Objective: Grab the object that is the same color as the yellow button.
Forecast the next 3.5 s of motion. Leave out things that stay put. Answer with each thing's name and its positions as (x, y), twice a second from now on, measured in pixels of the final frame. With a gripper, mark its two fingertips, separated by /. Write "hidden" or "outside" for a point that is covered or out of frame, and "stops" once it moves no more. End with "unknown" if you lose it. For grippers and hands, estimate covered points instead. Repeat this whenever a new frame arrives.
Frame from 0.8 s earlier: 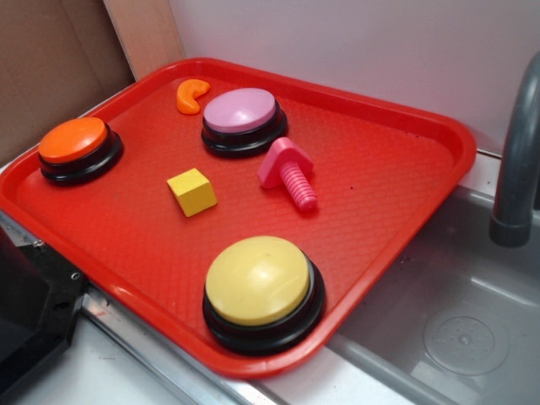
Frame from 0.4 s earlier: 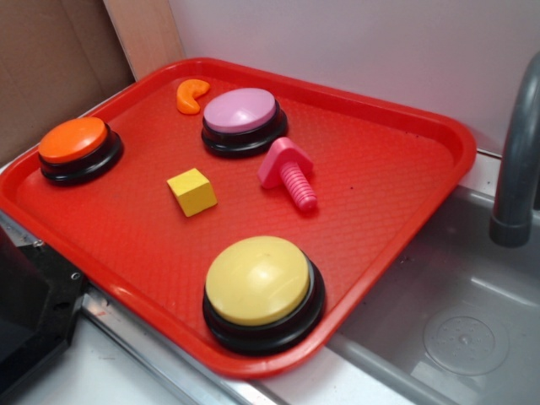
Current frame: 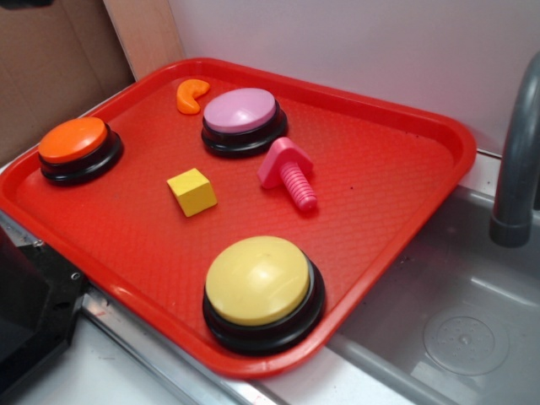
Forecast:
yellow cube: (192, 192) (192, 192) (192, 192) (192, 192) (204, 189) (204, 186) (181, 181) (151, 104)
pink toy bolt: (289, 172) (289, 172) (289, 172) (289, 172) (302, 173) stops
robot's right gripper: (0, 23)/(56, 22) (54, 95)/(134, 73) (123, 150)/(192, 115) (172, 197)/(237, 171) (191, 228)/(255, 205) (193, 236)/(242, 216) (173, 214)/(221, 196) (137, 116)/(189, 105)

